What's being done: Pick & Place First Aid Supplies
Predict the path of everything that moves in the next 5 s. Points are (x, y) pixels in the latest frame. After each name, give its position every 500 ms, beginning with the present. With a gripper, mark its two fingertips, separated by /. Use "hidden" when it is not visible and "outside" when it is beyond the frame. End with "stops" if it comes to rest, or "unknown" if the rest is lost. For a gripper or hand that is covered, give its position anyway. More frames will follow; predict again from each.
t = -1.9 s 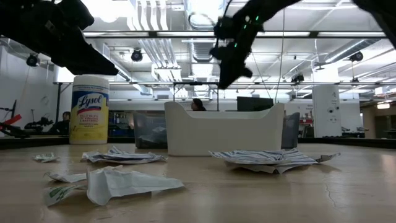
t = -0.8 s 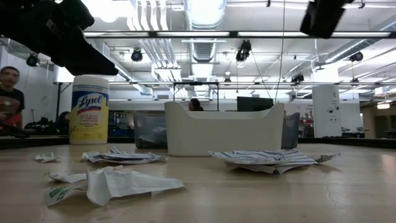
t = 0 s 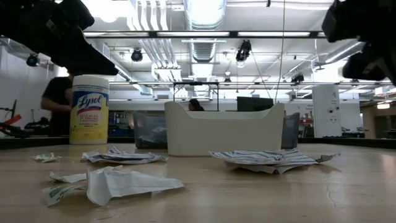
robot's left gripper: (117, 71)/(114, 67) (117, 71)/(114, 67) (117, 71)/(114, 67) (117, 71)/(114, 68) (116, 72)/(113, 69) (116, 73)/(113, 70) (115, 54)/(111, 50) (100, 56)/(95, 52) (96, 65)/(90, 62) stops

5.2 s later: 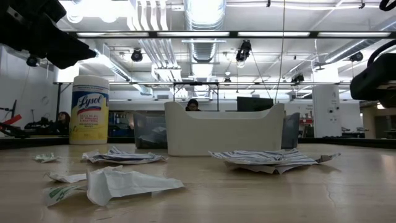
small white bandage packet: hidden hidden hidden hidden (274, 33) (258, 57) (254, 77) (249, 97) hidden hidden hidden
robot's right gripper: outside outside outside outside (287, 32)/(287, 32) (264, 55)/(264, 55) (259, 76)/(259, 76) (251, 104)/(251, 104) (255, 129)/(255, 129) (251, 131)/(252, 131) (247, 128)/(251, 128)

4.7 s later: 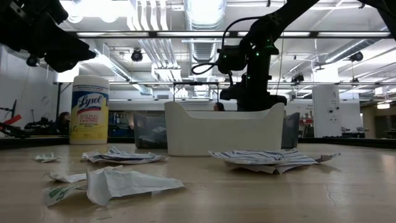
robot's left gripper: (94, 65)/(89, 59) (94, 65)/(89, 59) (94, 65)/(89, 59) (94, 65)/(89, 59) (94, 65)/(89, 59) (81, 59)/(73, 50) (75, 50)/(64, 38) (85, 42)/(76, 28) (93, 32)/(86, 19) (71, 48)/(65, 32) (39, 105)/(41, 98)
robot's right gripper: (249, 130)/(250, 130) (246, 121)/(250, 121) (245, 96)/(248, 97) (245, 50)/(247, 53) (257, 29)/(258, 33) (263, 15)/(264, 18) (284, 16)/(284, 18) (303, 20)/(303, 23) (323, 10)/(322, 13) (331, 10)/(329, 13) (331, 35)/(329, 37)

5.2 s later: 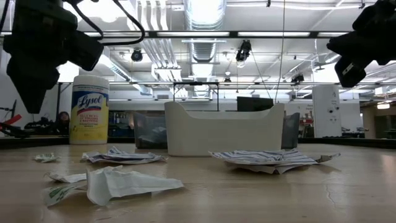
green-printed white bandage packet: (46, 158) (46, 158) (46, 158) (45, 158) (45, 157) (43, 157) (43, 157) (106, 99) (181, 33) (234, 26) (261, 40)
robot's left gripper: (34, 112)/(36, 106) (34, 116)/(36, 110) (54, 128)/(60, 123) (42, 152)/(49, 150) (38, 164)/(44, 164) (39, 165)/(42, 165) (42, 163)/(42, 163) (106, 96)/(106, 96) (173, 26)/(173, 26) (222, 29)/(222, 29) (252, 38)/(252, 38)
robot's right gripper: (329, 44)/(328, 46) (329, 48)/(327, 50) (329, 48)/(327, 50) (329, 48)/(327, 50) (329, 48)/(327, 50) (329, 48)/(327, 50) (329, 47)/(327, 49) (328, 25)/(327, 28) (329, 10)/(327, 13) (314, 30)/(313, 32) (314, 30)/(313, 33)

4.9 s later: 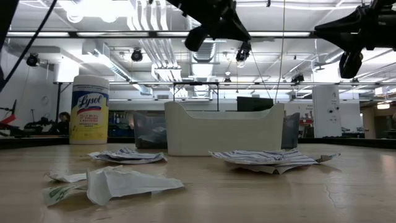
green-printed white bandage packet: (260, 40) (265, 43) (265, 44) (265, 47) (265, 47) (266, 45) (266, 46) (266, 47) (266, 48) (266, 50) (256, 74)
robot's left gripper: (249, 36)/(249, 36) (255, 41)/(255, 41) (256, 40)/(256, 40) (256, 41)/(256, 41) (256, 42)/(256, 42) (257, 38)/(257, 38) (257, 40)/(257, 40) (257, 39)/(257, 39) (257, 40)/(257, 40) (253, 43)/(259, 39) (208, 48)/(218, 49)
robot's right gripper: (314, 30)/(313, 33) (309, 32)/(308, 38) (291, 16)/(291, 31) (281, 27)/(283, 34) (269, 39)/(271, 45) (269, 47)/(270, 53) (268, 49)/(269, 53) (269, 51)/(269, 51) (269, 50)/(269, 50) (269, 52)/(269, 52) (259, 72)/(259, 72)

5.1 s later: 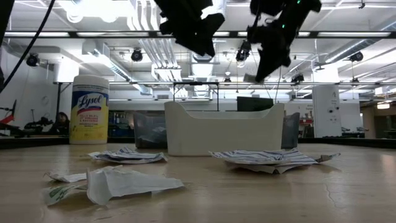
robot's left gripper: (204, 52)/(213, 54) (175, 63)/(185, 62) (151, 70)/(159, 68) (144, 79)/(152, 77) (144, 79)/(151, 79) (145, 80)/(152, 79) (144, 81)/(152, 80) (164, 58)/(169, 50) (168, 29)/(172, 17) (176, 26)/(183, 10) (139, 74)/(153, 57)
robot's right gripper: (256, 80)/(256, 80) (254, 115)/(254, 115) (254, 129)/(254, 129) (254, 134)/(254, 134) (254, 134)/(255, 134) (261, 111)/(262, 113) (275, 65)/(275, 68) (301, 43)/(300, 49) (314, 36)/(312, 41) (314, 41)/(313, 45) (313, 53)/(311, 58)

